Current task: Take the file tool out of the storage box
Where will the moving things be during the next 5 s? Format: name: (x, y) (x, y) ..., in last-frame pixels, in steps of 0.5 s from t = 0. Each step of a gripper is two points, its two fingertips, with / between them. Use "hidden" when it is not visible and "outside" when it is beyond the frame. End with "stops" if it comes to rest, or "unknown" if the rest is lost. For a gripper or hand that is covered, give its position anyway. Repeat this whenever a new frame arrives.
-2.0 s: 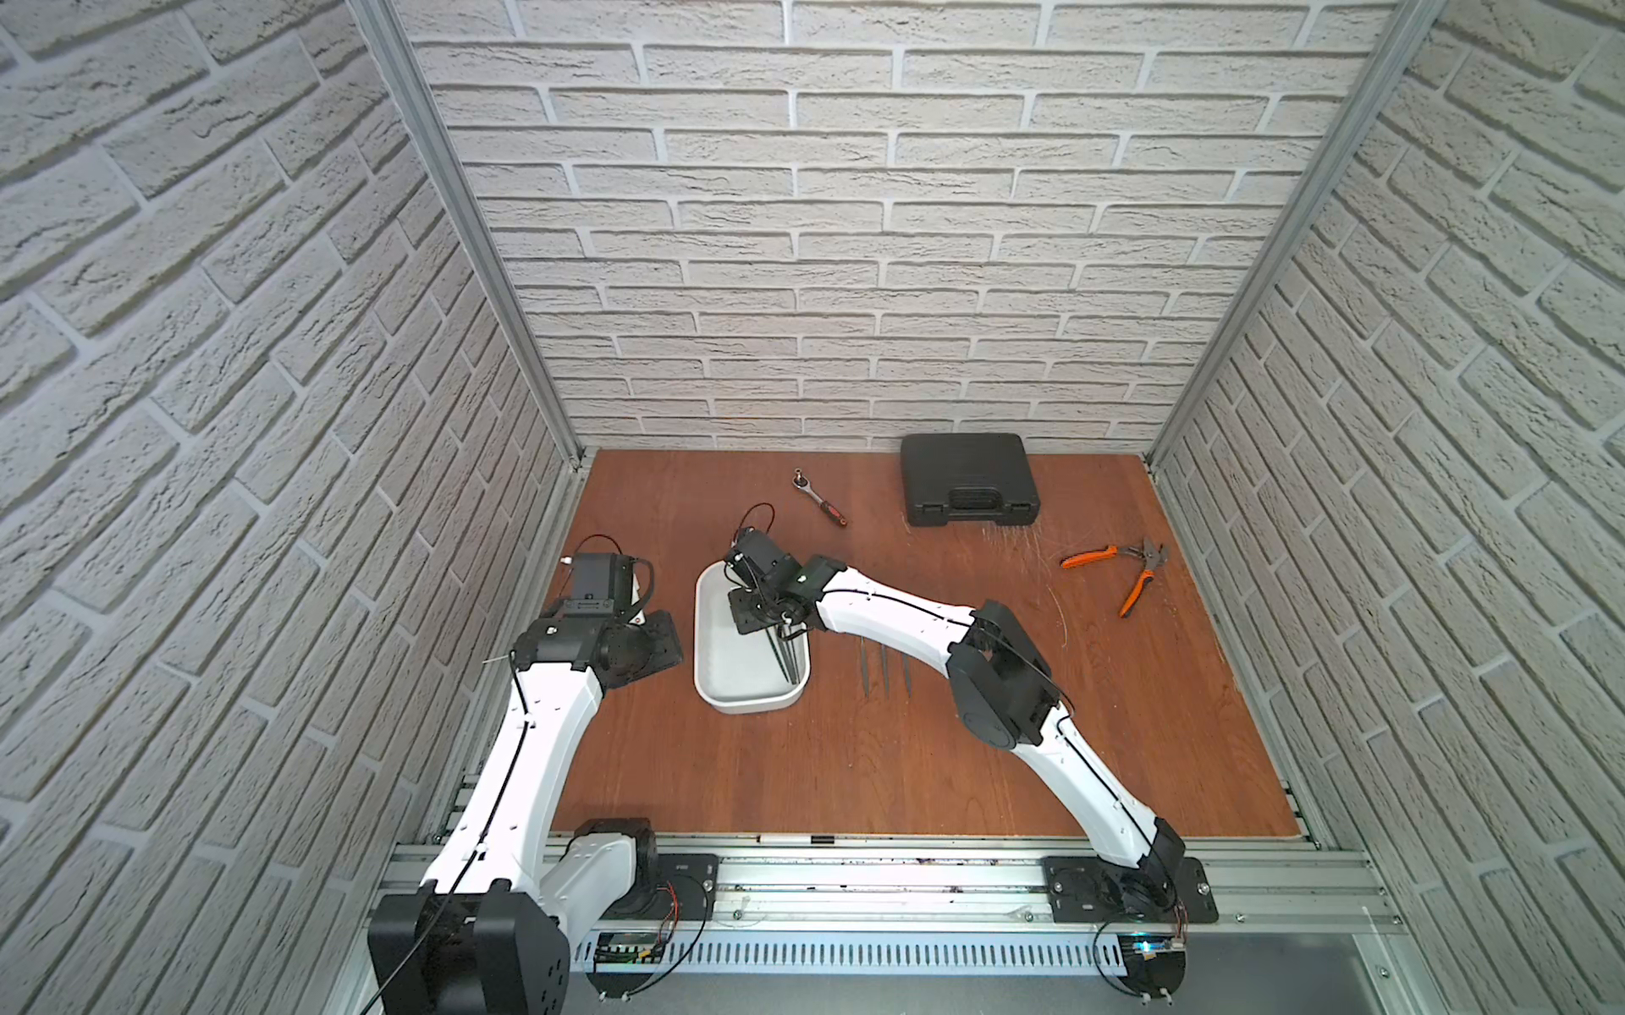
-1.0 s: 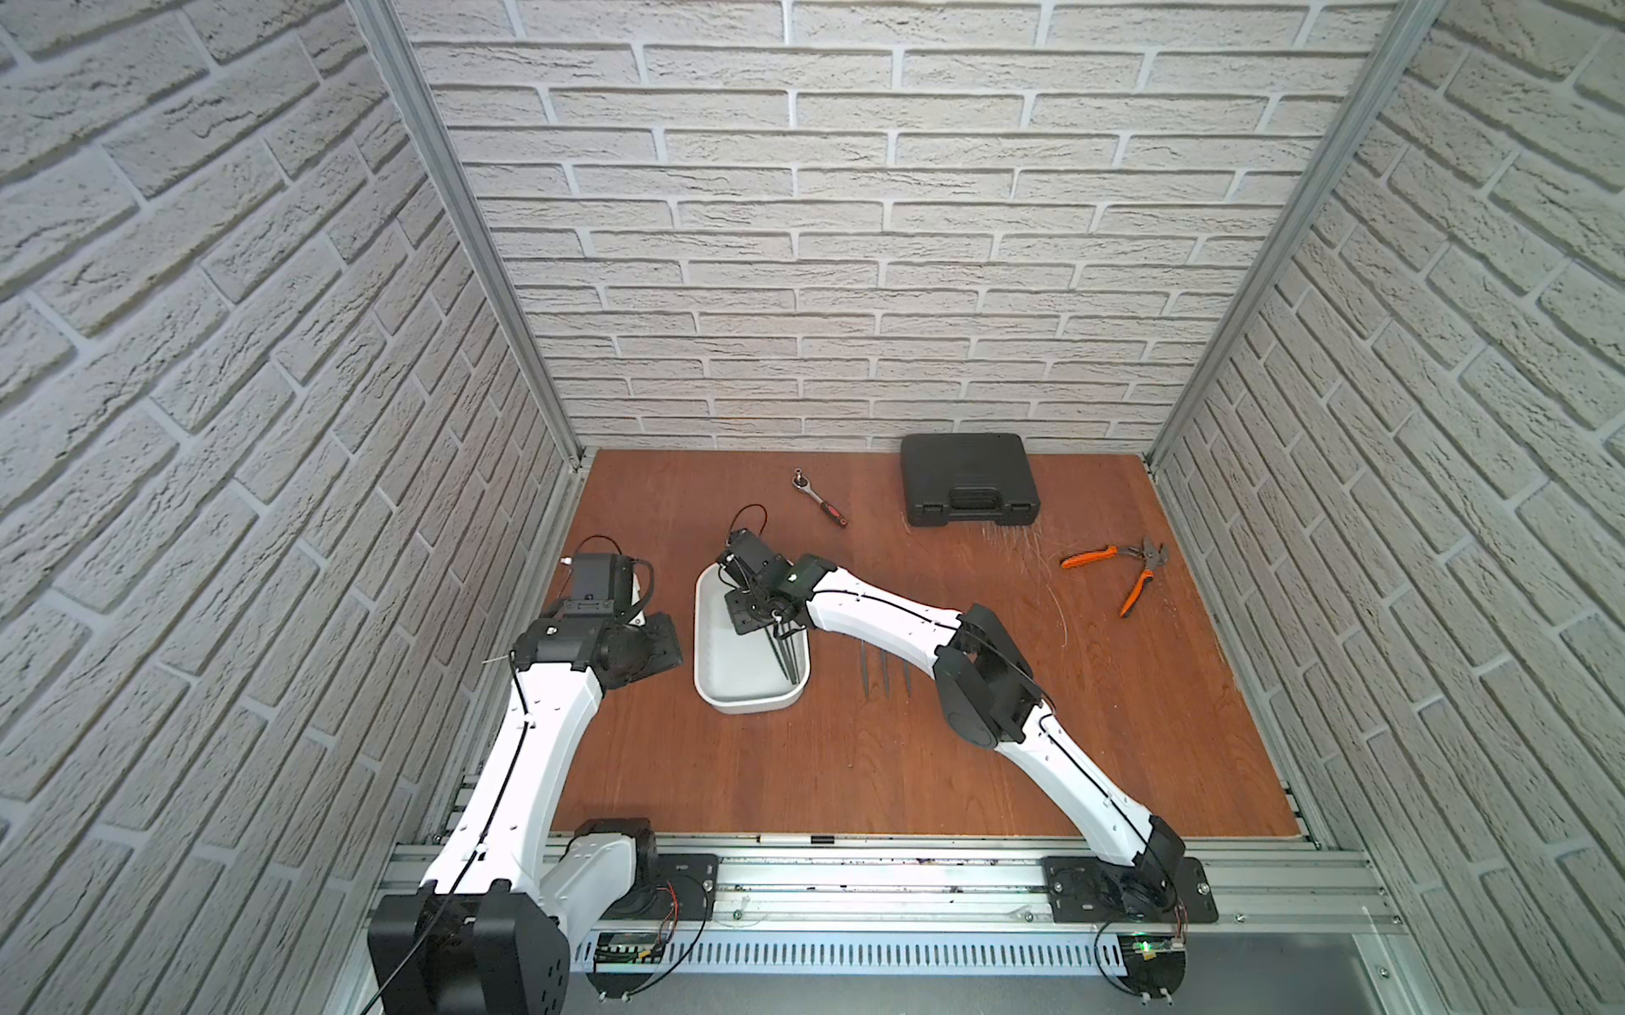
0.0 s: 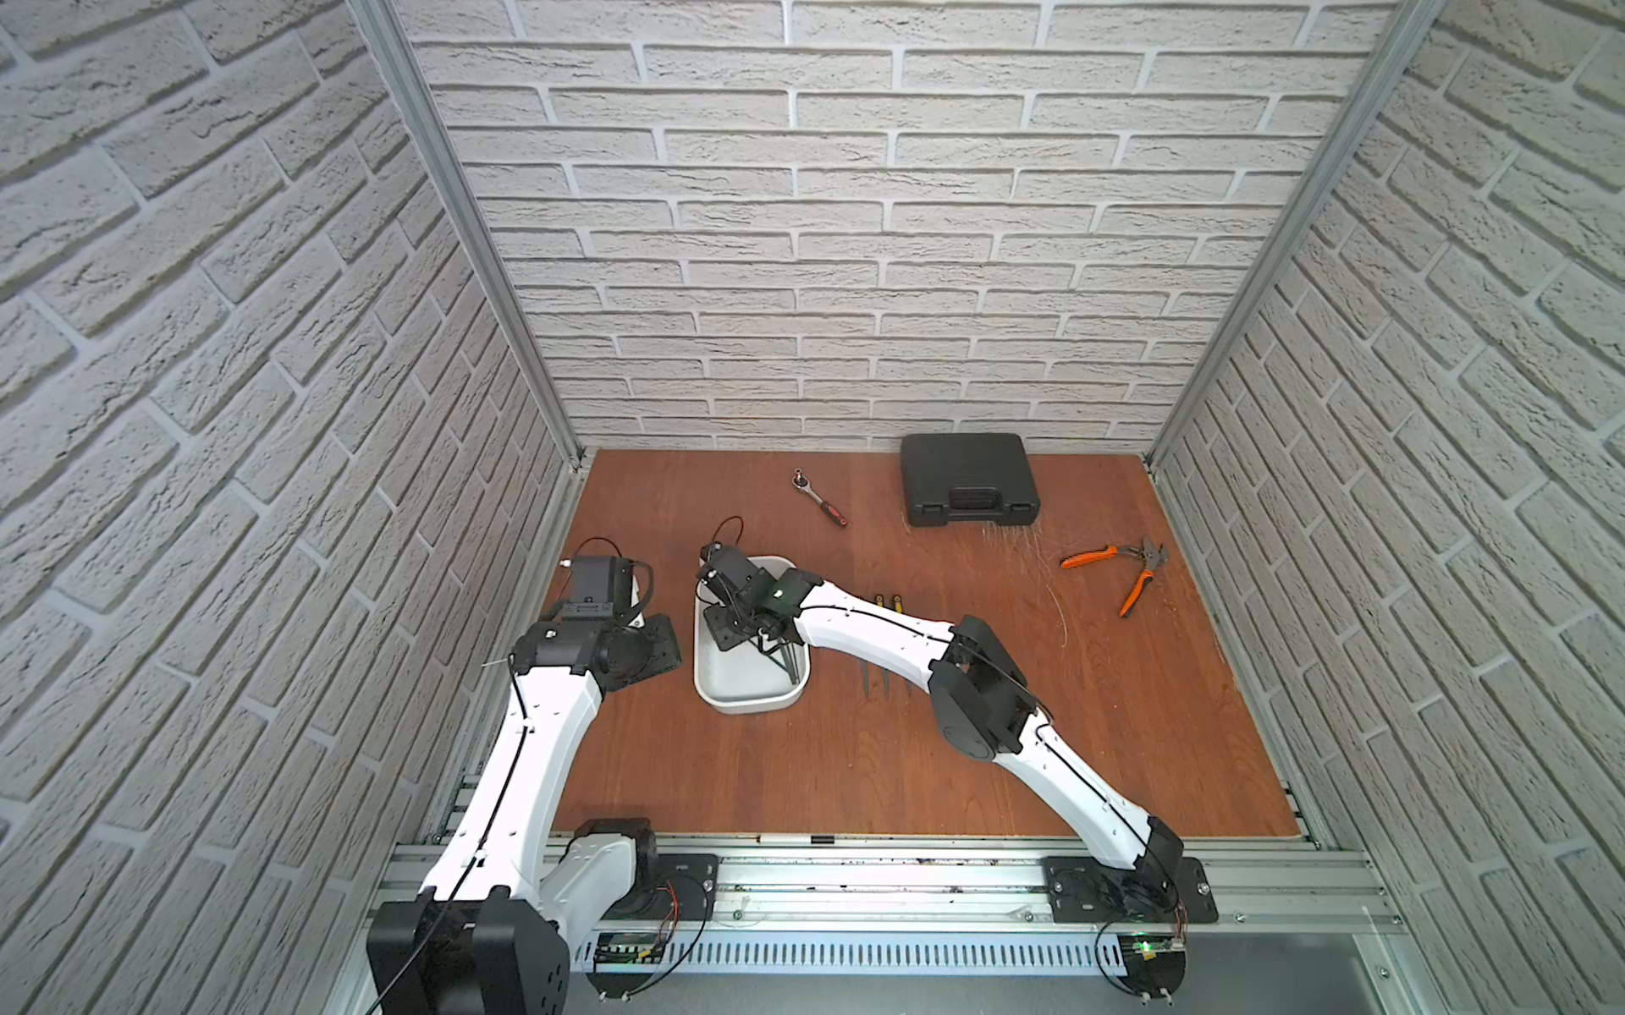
file with yellow-black handle: (759, 642) (754, 642) (757, 645) (757, 647) (765, 625) (869, 595) (914, 615) (921, 634) stops
right gripper: (734, 629)/(749, 619) (731, 627)/(744, 617) (736, 632)/(749, 622) (736, 630)/(749, 620) (746, 609)/(759, 601) (855, 580)/(868, 576) (901, 598)/(914, 595) (910, 614)/(923, 612) (914, 621)/(926, 618) (911, 619)/(932, 617) (786, 606)/(807, 600)

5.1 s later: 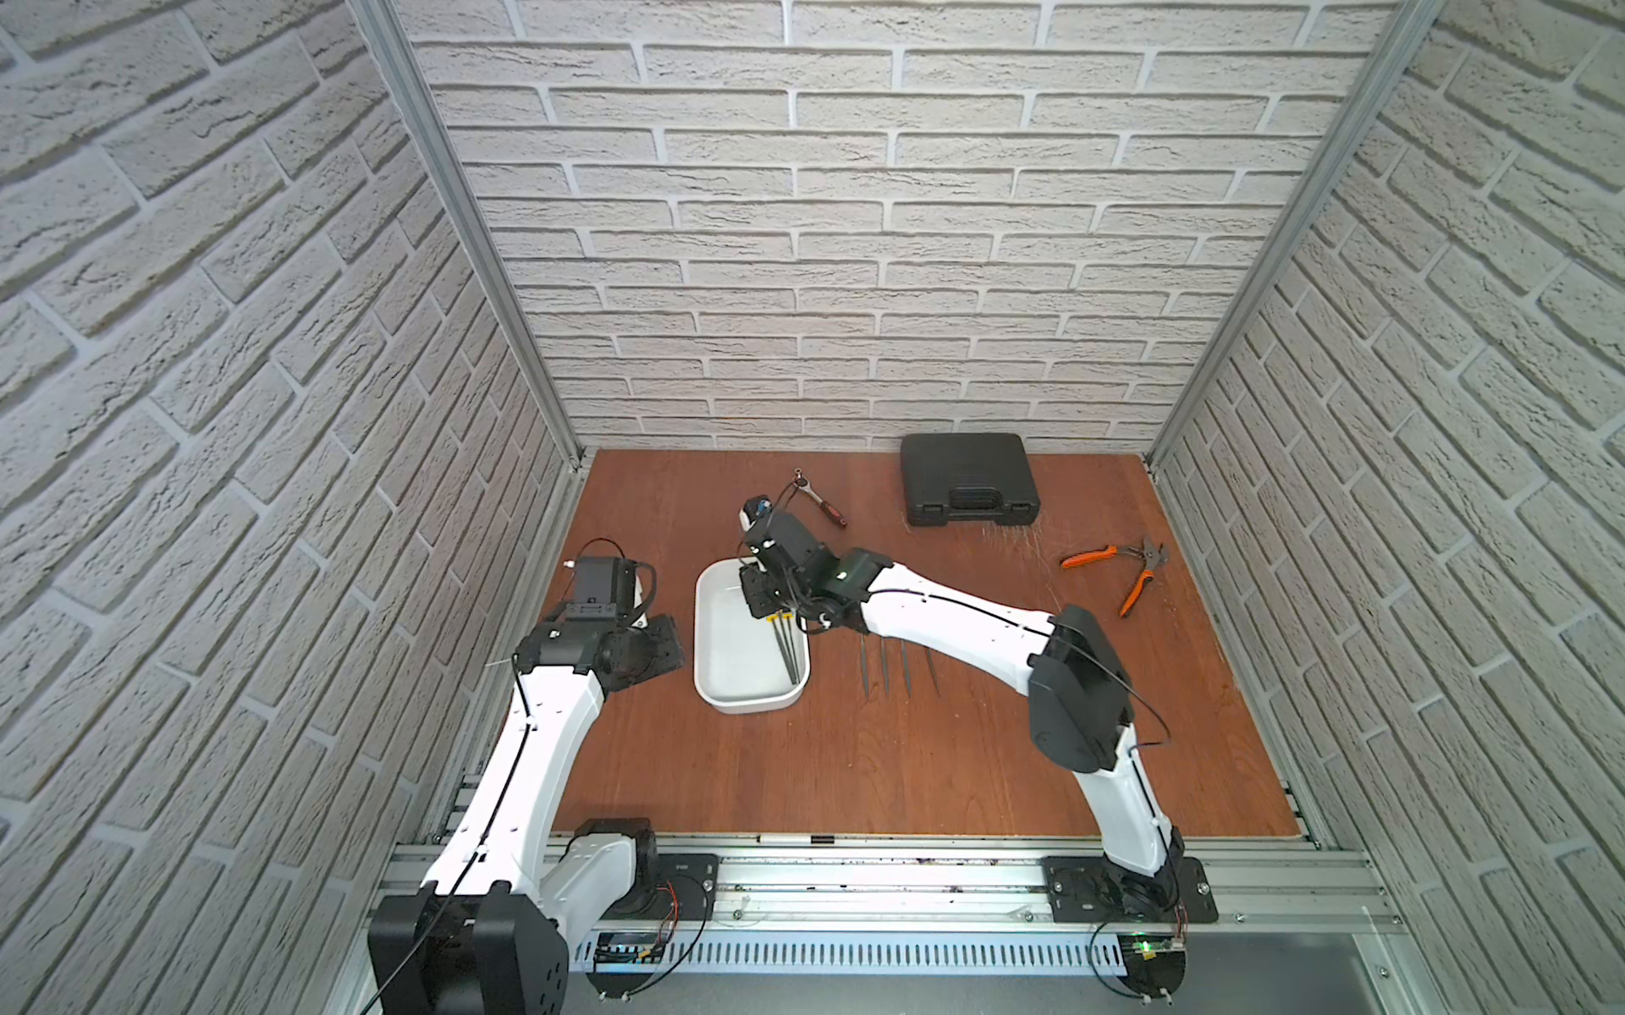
file with yellow-black handle: (777, 634) (777, 634) (777, 634) (777, 634) (773, 636) (774, 637) (774, 637) (777, 631) (800, 587) (917, 597) (943, 617)
right gripper: (762, 604)/(782, 596) (754, 622)/(774, 614) (757, 622)/(774, 614) (757, 622)/(774, 614) (755, 624)/(770, 616) (757, 622)/(769, 614) (756, 623)/(769, 615) (760, 618)/(772, 610) (787, 572)/(799, 567) (904, 580)/(917, 577) (932, 598)/(945, 596)

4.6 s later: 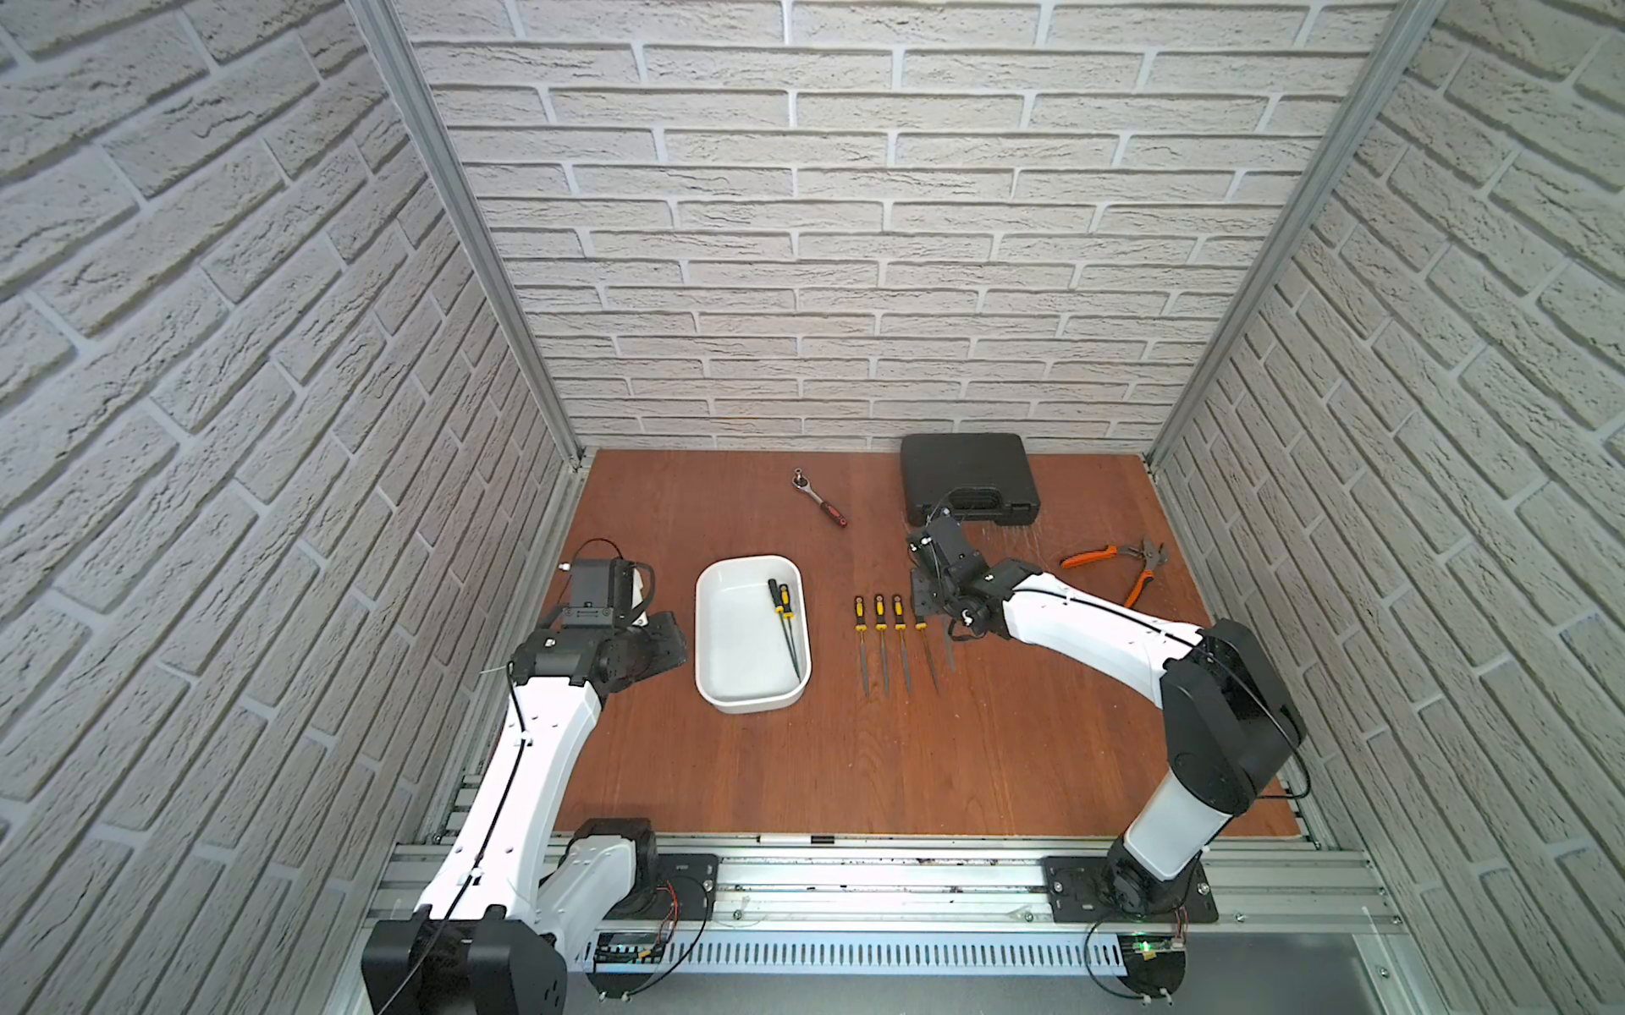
file with yellow-black handle: (945, 601) (943, 621) (942, 637) stops
right gripper: (932, 584)/(945, 581) (932, 602)/(945, 599) (925, 613)/(939, 610) (893, 594)/(910, 591) (861, 576)/(881, 571) (757, 619)/(777, 609) stops

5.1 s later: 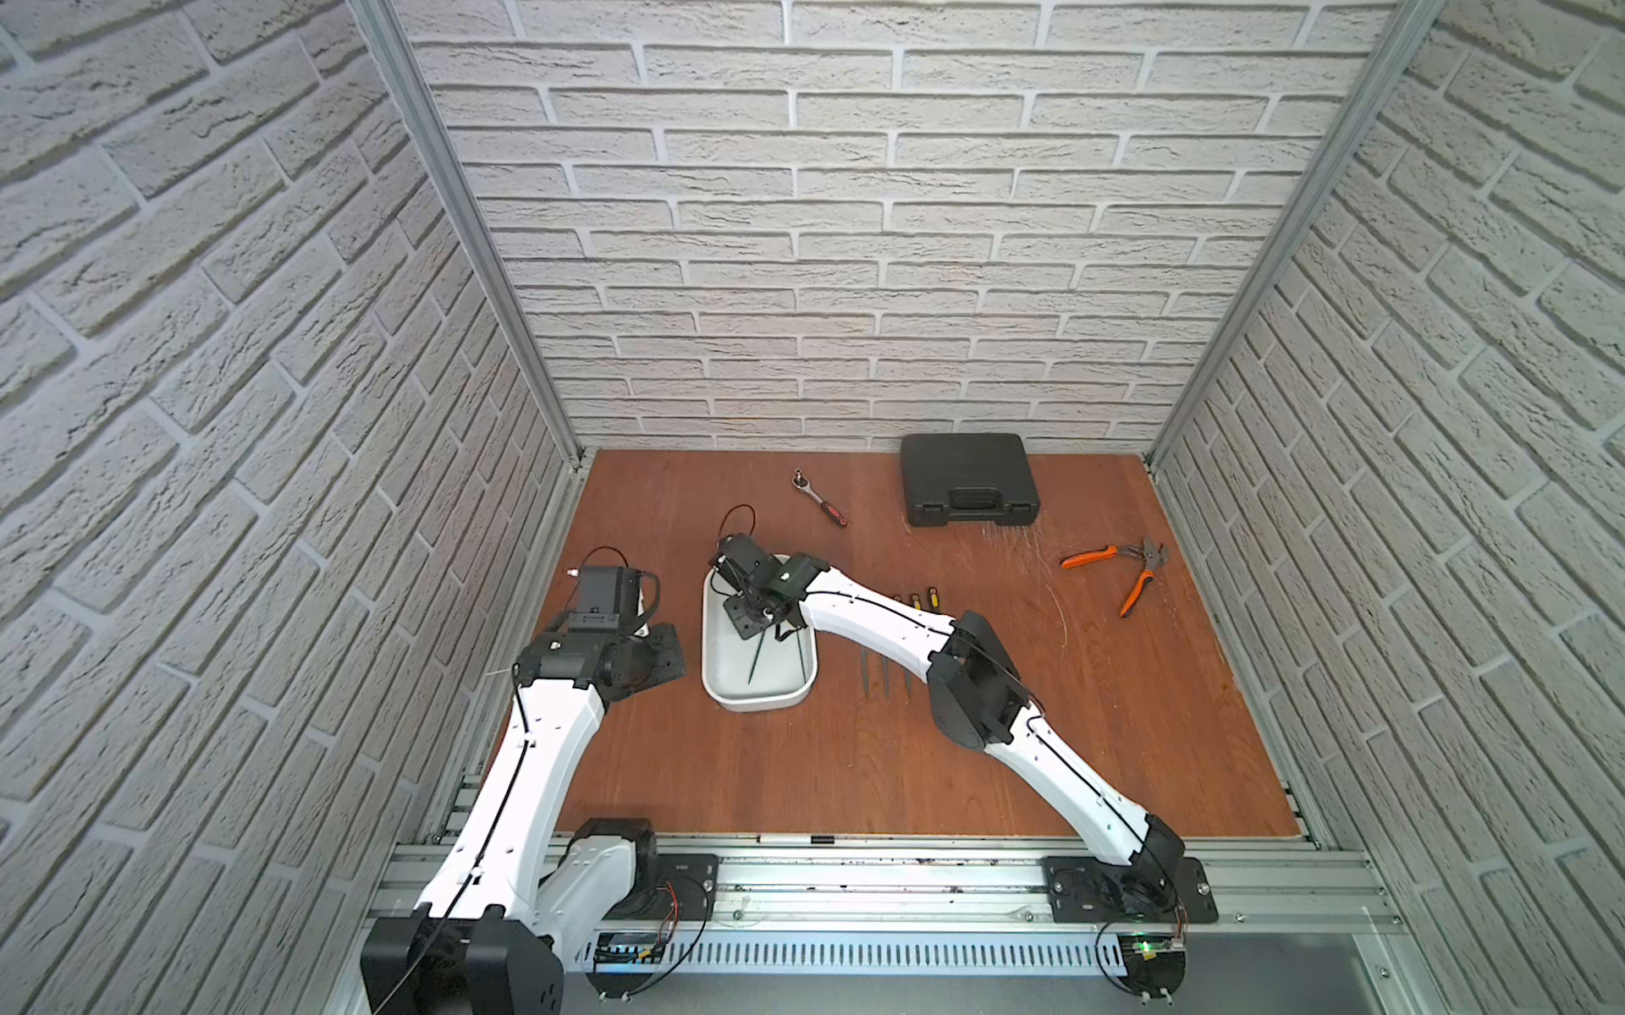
file with yellow-black handle: (762, 634) (762, 645) (762, 645) (762, 645) (762, 645) (765, 645) (768, 643) (818, 624) (899, 594) (920, 607) (941, 621)
right gripper: (754, 622)/(772, 614) (736, 614)/(757, 604) (751, 614)/(771, 609) (757, 620)/(777, 618) (758, 627)/(775, 625) (759, 625)/(773, 622) (758, 622)/(770, 618) (802, 606)/(815, 601) (879, 581)/(891, 576) (903, 593)/(916, 589) (928, 605)/(940, 601)

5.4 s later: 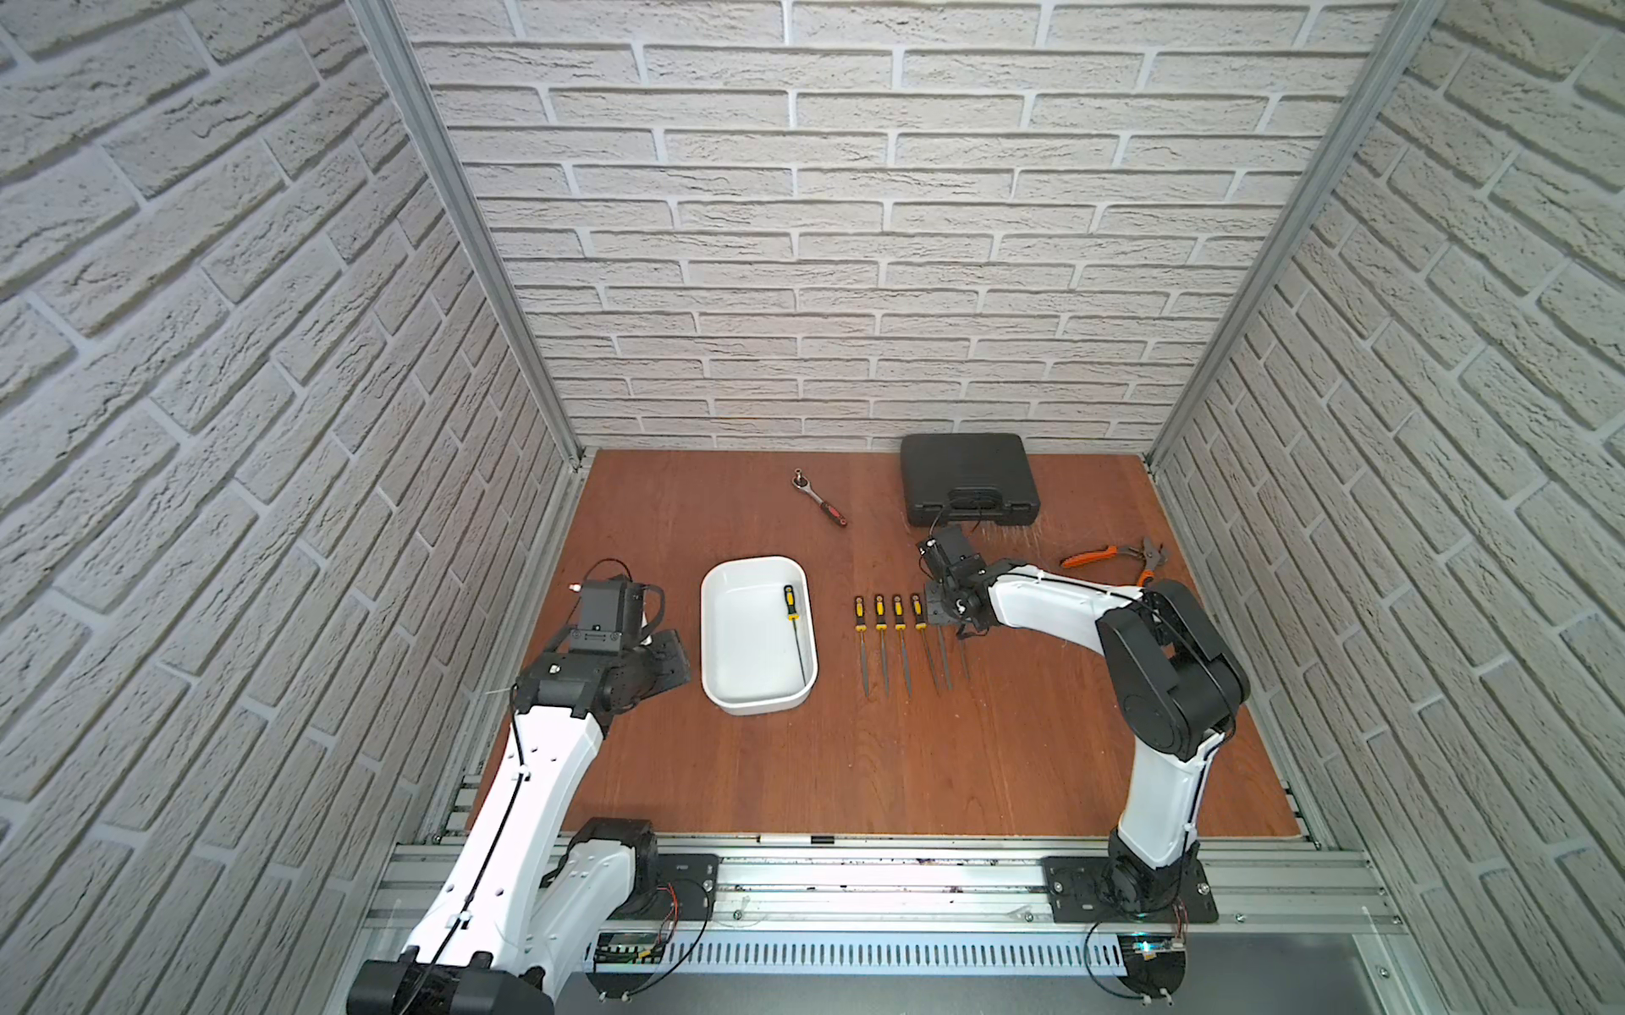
file with yellow-black handle: (797, 632) (797, 632) (797, 632) (799, 632) (801, 632) (802, 632) (802, 632) (800, 633) (776, 642) (738, 657) (726, 662)
right gripper: (947, 614)/(960, 612) (942, 612)/(962, 609) (787, 601)/(807, 594) (783, 607)/(803, 600) (778, 612)/(798, 606) (778, 616)/(798, 611) (795, 612)/(812, 606) (793, 615)/(809, 612) (787, 618)/(803, 613) (781, 616)/(799, 611) (769, 613)/(788, 608)

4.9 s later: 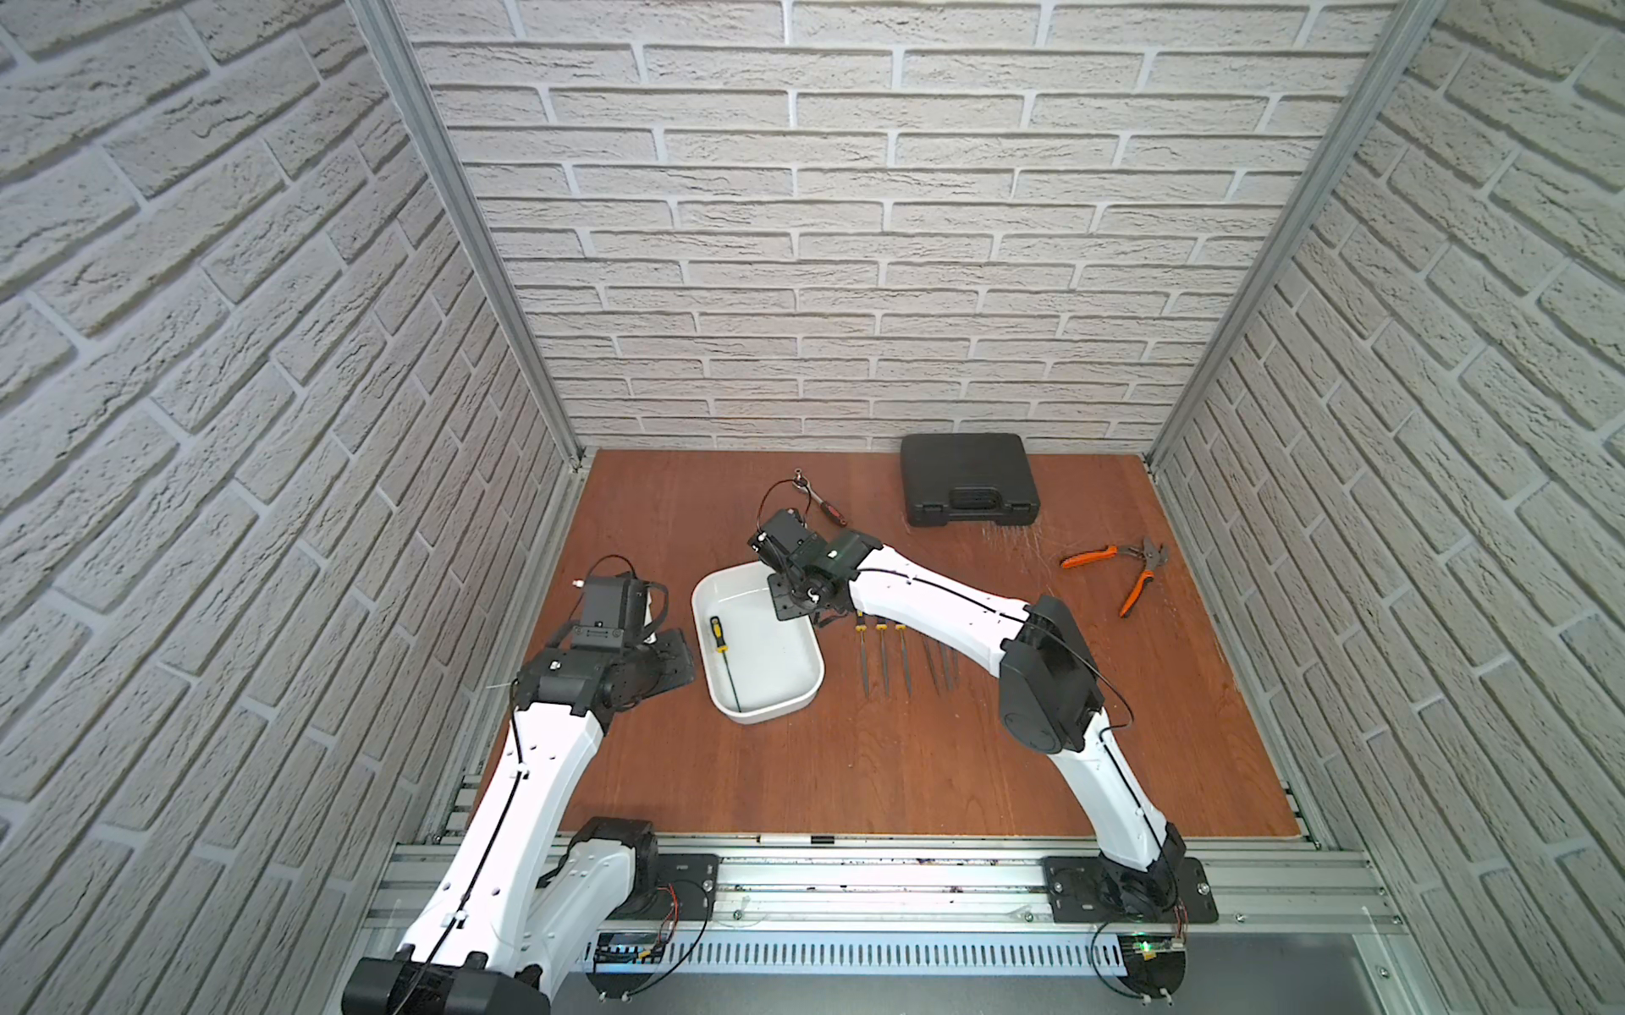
file with yellow-black handle: (726, 662) (726, 662) (726, 662) (726, 662) (735, 661) (756, 638) (812, 605) (970, 596) (997, 618) (987, 625) (978, 632)
left gripper: (678, 680)/(678, 660) (681, 680)/(681, 660) (681, 680)/(681, 660) (681, 682)/(681, 662) (681, 683)/(681, 662) (679, 682)/(679, 661) (681, 678)/(681, 658) (698, 669)/(695, 649) (706, 667)/(701, 647) stops
right gripper: (780, 609)/(797, 604) (729, 629)/(749, 624) (721, 642)/(741, 637) (717, 644)/(736, 639) (722, 645)/(737, 639) (743, 622)/(755, 617) (801, 589)/(814, 585) (958, 586)/(970, 583) (986, 605)/(999, 602) (977, 609)/(990, 607) (967, 614)/(980, 612)

